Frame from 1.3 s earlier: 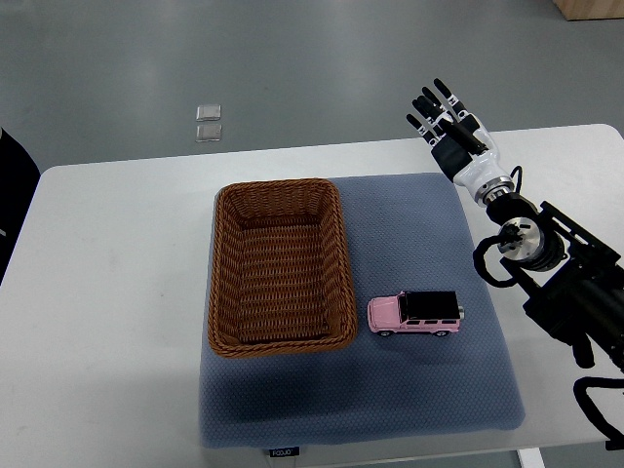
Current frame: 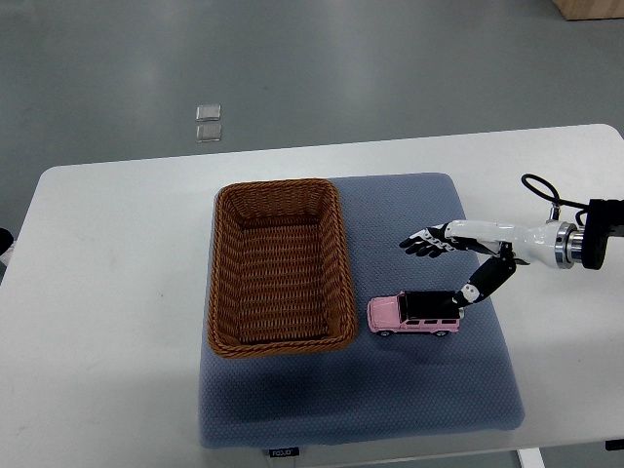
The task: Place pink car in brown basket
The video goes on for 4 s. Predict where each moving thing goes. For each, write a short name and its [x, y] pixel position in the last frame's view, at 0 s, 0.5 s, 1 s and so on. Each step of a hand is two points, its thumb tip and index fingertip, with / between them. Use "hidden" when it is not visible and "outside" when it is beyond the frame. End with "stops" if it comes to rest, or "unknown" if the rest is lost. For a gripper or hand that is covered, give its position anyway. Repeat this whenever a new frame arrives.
pink toy car with black roof: [415, 313] [415, 313] [415, 315] [434, 269] [402, 196] [310, 203] [273, 247] [280, 261] [284, 257]
black and white robot hand: [450, 305]/[401, 245] [442, 324]/[398, 263] [434, 332]/[401, 287] [448, 283]/[423, 244] [415, 207]/[393, 168] [323, 212]/[305, 172] [284, 254]/[262, 210] [308, 226]/[291, 178] [358, 122]/[373, 69]

